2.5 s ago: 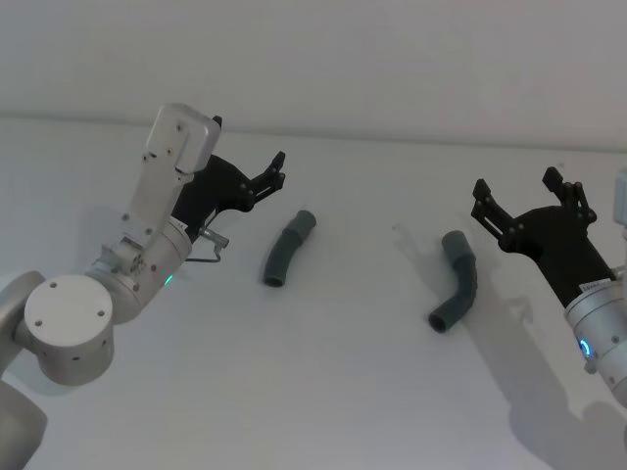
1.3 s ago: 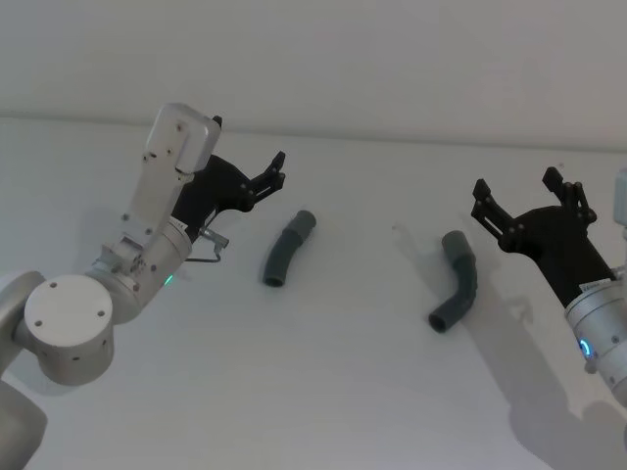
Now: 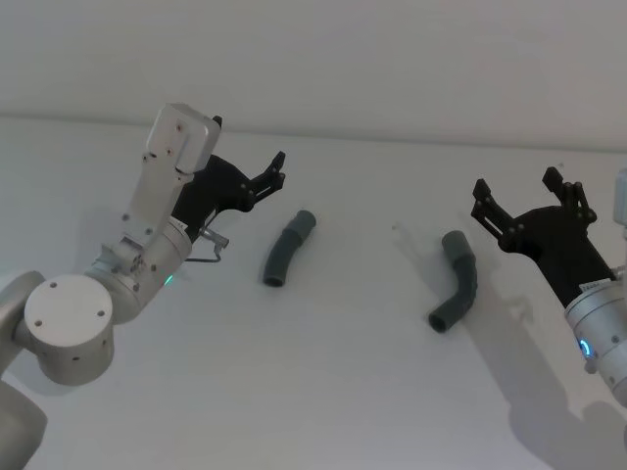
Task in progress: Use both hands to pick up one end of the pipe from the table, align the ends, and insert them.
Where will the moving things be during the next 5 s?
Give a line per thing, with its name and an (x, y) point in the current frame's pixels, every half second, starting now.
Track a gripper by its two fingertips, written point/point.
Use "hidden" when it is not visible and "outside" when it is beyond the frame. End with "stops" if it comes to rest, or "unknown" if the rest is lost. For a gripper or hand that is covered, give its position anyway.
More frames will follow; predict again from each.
left gripper: (218, 118)/(282, 154) (218, 118)/(282, 154) (218, 118)/(282, 154) (218, 118)/(282, 154) (219, 120)/(283, 155) (225, 138)/(286, 174) (238, 165)/(293, 204) (247, 180)/(298, 221) (252, 188)/(301, 229) (259, 196)/(308, 236) (267, 201)/(315, 241)

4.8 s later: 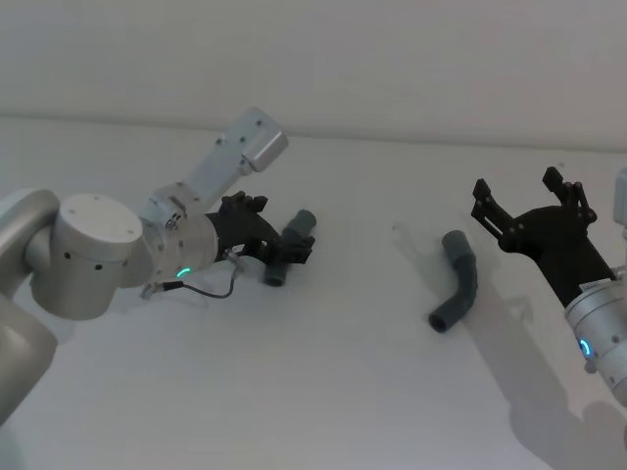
left gripper: (265, 200)/(312, 240) (271, 203)/(318, 243) (274, 208)/(322, 246) (282, 214)/(318, 244) (289, 221)/(311, 239) stops
right gripper: (481, 181)/(552, 169) (481, 181)/(552, 169) (481, 181)/(552, 169) (481, 181)/(552, 169) (481, 181)/(552, 169) (478, 189)/(548, 175) (466, 212)/(535, 196) (449, 238)/(517, 220) (443, 253)/(510, 239) (443, 255)/(509, 246) (441, 256)/(506, 249)

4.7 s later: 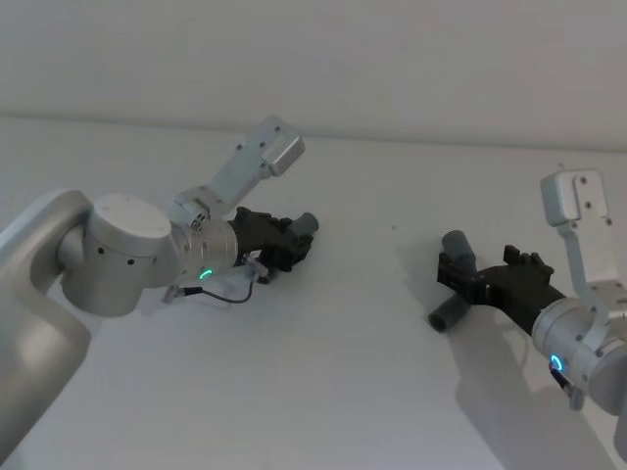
gray hose with wide socket: (458, 282) (458, 282) (458, 282) (458, 282) (458, 282) (458, 282) (465, 282) (465, 276) (464, 270) (464, 264) (464, 258)
right gripper: (443, 255)/(508, 247) (440, 257)/(504, 251) (438, 260)/(502, 255) (438, 263)/(502, 259) (441, 265)/(500, 262) (446, 265)/(495, 262) (458, 266)/(483, 263) (458, 261)/(480, 257) (457, 255)/(478, 250) (453, 252)/(472, 242) (449, 250)/(466, 233)

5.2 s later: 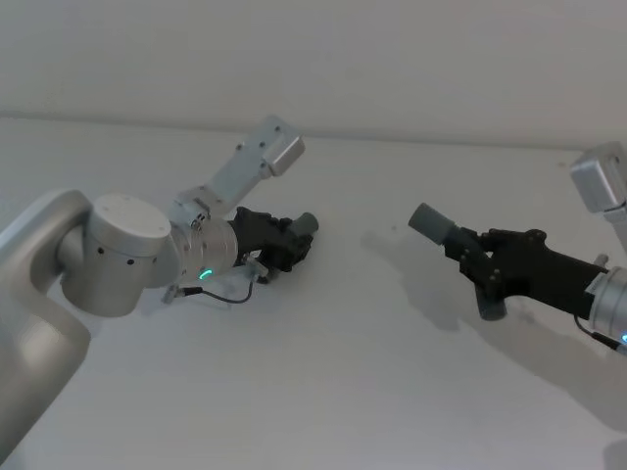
gray hose with white connector: (289, 241) (289, 241) (289, 241) (293, 233) (297, 219) (298, 212) (300, 223) (308, 240) (315, 249) (327, 251) (343, 250)
gray hose with wide socket: (464, 256) (486, 270) (508, 284) (522, 291) (527, 292) stops
left gripper: (290, 221)/(311, 239) (290, 221)/(311, 239) (290, 221)/(311, 239) (295, 213)/(315, 232) (305, 197)/(321, 220) (312, 189)/(324, 216) (319, 201)/(326, 232) (329, 219)/(333, 252) (338, 230)/(340, 262) (351, 233)/(351, 265) (366, 232)/(365, 265)
right gripper: (447, 250)/(463, 230) (467, 267)/(479, 244) (487, 284)/(494, 257) (500, 293)/(504, 264) (505, 296)/(508, 266) stops

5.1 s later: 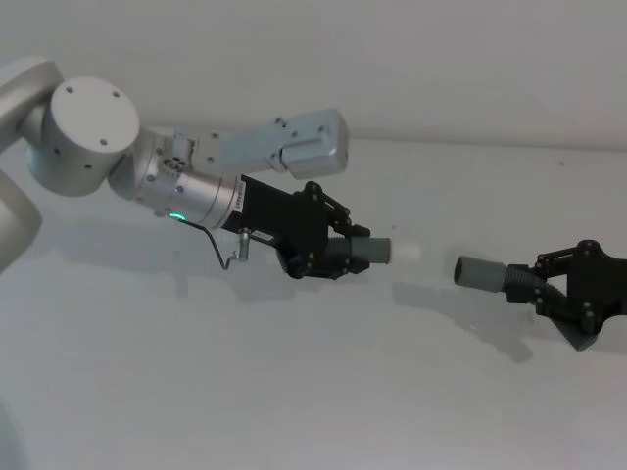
gray hose with white connector: (346, 250) (358, 249) (369, 248) (376, 248) (383, 249) (383, 249) (380, 249) stops
left gripper: (369, 232)/(368, 265) (382, 232)/(380, 265) (392, 231)/(390, 264) (400, 232)/(397, 264) (407, 233)/(403, 265) (407, 233)/(403, 266) (404, 234)/(400, 267) stops
right gripper: (507, 297)/(509, 266) (507, 297)/(509, 266) (507, 297)/(509, 266) (507, 296)/(509, 266) (507, 296)/(509, 265) (504, 293)/(507, 263) (501, 289)/(504, 259) stops

